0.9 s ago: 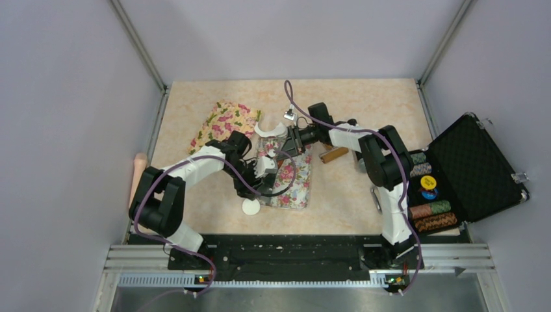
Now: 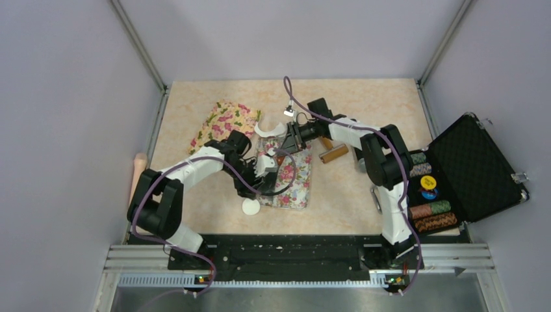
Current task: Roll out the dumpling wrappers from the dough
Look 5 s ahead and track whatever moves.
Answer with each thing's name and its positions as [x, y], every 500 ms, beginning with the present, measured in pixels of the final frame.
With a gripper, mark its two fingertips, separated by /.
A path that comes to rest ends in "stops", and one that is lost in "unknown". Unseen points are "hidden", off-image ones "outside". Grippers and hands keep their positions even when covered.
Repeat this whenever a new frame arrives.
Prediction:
round white dough wrapper: [251, 207] [251, 207] [251, 207] [251, 207] [251, 207] [253, 203] [255, 199] stops
left gripper: [247, 199]/[263, 193] [247, 200]/[262, 194] [247, 201]/[262, 195] [247, 201]/[262, 195] [247, 202]/[264, 196] [251, 198]/[267, 192] [255, 194]/[270, 188] [256, 188]/[270, 180] [247, 176]/[259, 166] [238, 181]/[250, 170] [229, 170]/[238, 156]

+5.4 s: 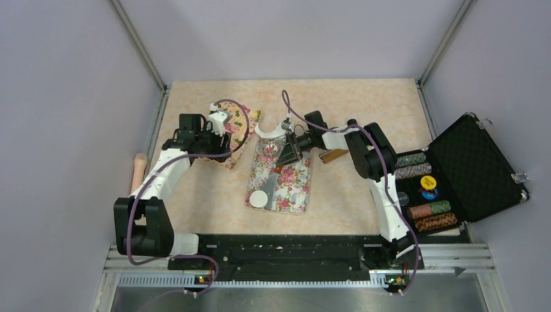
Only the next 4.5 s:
round white dough wrapper: [258, 199] [251, 185] [233, 143] [228, 138] [225, 140] [224, 145] [222, 151] stops
metal spatula with wooden handle: [275, 178] [270, 165] [254, 129] [246, 123] hidden hidden hidden hidden hidden [339, 208]
left gripper: [220, 161]/[228, 143] [199, 157]/[198, 132] [190, 159]/[184, 132] [189, 159]/[183, 133] [188, 162]/[183, 135] [188, 166]/[183, 139] [187, 170]/[184, 143] [187, 173]/[184, 146] stops
right gripper: [275, 163]/[281, 166] [273, 151]/[277, 154] [261, 114]/[265, 119] [248, 111]/[253, 115] [264, 124]/[269, 129] [295, 144]/[301, 152] [326, 165]/[332, 174] [336, 171]/[345, 183] [332, 168]/[346, 182] [329, 165]/[347, 182]

